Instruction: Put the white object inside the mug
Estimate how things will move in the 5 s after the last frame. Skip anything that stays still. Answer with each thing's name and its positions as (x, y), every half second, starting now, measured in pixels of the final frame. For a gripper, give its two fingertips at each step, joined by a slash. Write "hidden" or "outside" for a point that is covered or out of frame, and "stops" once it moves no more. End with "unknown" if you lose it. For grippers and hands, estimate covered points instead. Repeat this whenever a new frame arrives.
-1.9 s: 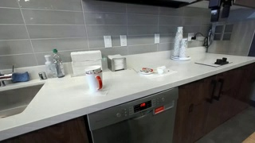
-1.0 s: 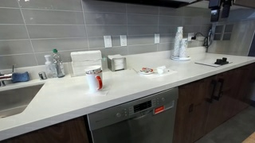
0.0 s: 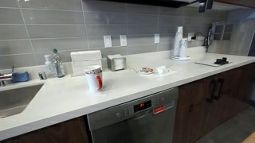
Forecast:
gripper: (209, 10)/(202, 13) (185, 22)/(175, 25) (177, 38)/(166, 38) (174, 45)/(163, 44) (174, 45)/(163, 45) (174, 52)/(164, 54) (171, 58)/(161, 60) (170, 63)/(161, 65) (170, 66)/(161, 67) (170, 66)/(163, 68) (168, 68)/(163, 68)

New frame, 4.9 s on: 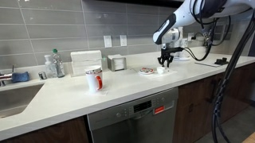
small white object: (163, 68) (163, 68) (163, 68) (162, 67) (159, 65) (159, 63) (162, 62) (163, 63) (163, 63) (162, 64) (162, 66)
gripper: (168, 67)/(163, 68) (167, 68)/(163, 69) (166, 68)/(164, 69) (165, 68)/(165, 68) (161, 66)/(161, 66) (162, 64)/(161, 64) (166, 64)/(165, 64) (167, 64)/(167, 64) (167, 64)/(166, 64) stops

